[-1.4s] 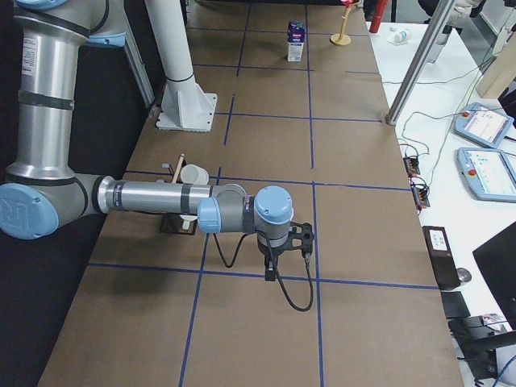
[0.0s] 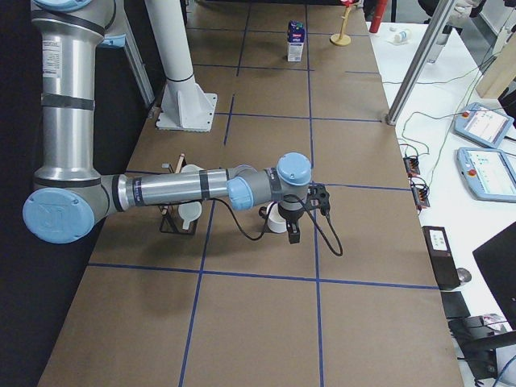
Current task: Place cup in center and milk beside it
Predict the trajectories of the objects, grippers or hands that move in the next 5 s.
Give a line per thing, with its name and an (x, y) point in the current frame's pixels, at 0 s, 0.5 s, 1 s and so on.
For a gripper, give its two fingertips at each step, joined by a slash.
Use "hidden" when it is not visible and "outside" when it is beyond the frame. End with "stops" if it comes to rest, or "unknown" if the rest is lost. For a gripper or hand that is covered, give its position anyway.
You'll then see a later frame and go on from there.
white cup with dark handle: (277, 219) (277, 219) (277, 219) (277, 219) (283, 208) (299, 180) (303, 137) (302, 122) (301, 118) stops
robot's right gripper: (287, 215)/(292, 240) (286, 208)/(289, 231) (282, 215)/(285, 236) (281, 224)/(283, 234) (283, 225)/(283, 226) (304, 189)/(305, 190) (310, 144)/(310, 144) (307, 125)/(307, 126) (304, 122)/(304, 123) (302, 118)/(305, 124) (318, 110)/(323, 125)

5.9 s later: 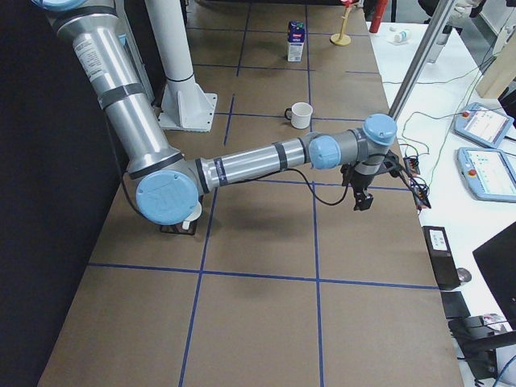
blue and white milk carton: (296, 42) (296, 42) (296, 42) (296, 42) (296, 42) (297, 43) (297, 43) (302, 52) (308, 62) (311, 71) (307, 80)
robot's left gripper: outside/(289, 2) outside outside/(292, 2) (293, 13)/(293, 20) (295, 21)/(296, 29) (294, 31)/(296, 38) (296, 37)/(297, 42) (306, 38)/(307, 41) (313, 54)/(314, 58) (305, 76)/(306, 80) (301, 88)/(302, 92)
robot's right gripper: (344, 186)/(355, 208) (294, 234)/(302, 260) (273, 234)/(277, 261) stops

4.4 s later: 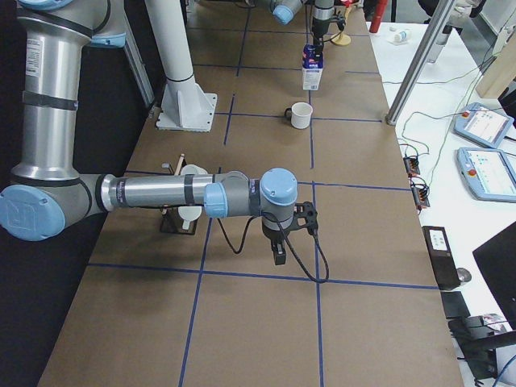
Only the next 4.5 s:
blue and white milk carton: (312, 69) (308, 77) (305, 86) (301, 94) stops
robot's left gripper: (309, 70)/(309, 74) (302, 86)/(303, 90) (301, 86)/(303, 95) (309, 76)/(311, 86) (316, 46)/(316, 54) (308, 14)/(304, 22) (286, 2)/(283, 8) outside/(274, 5) stops

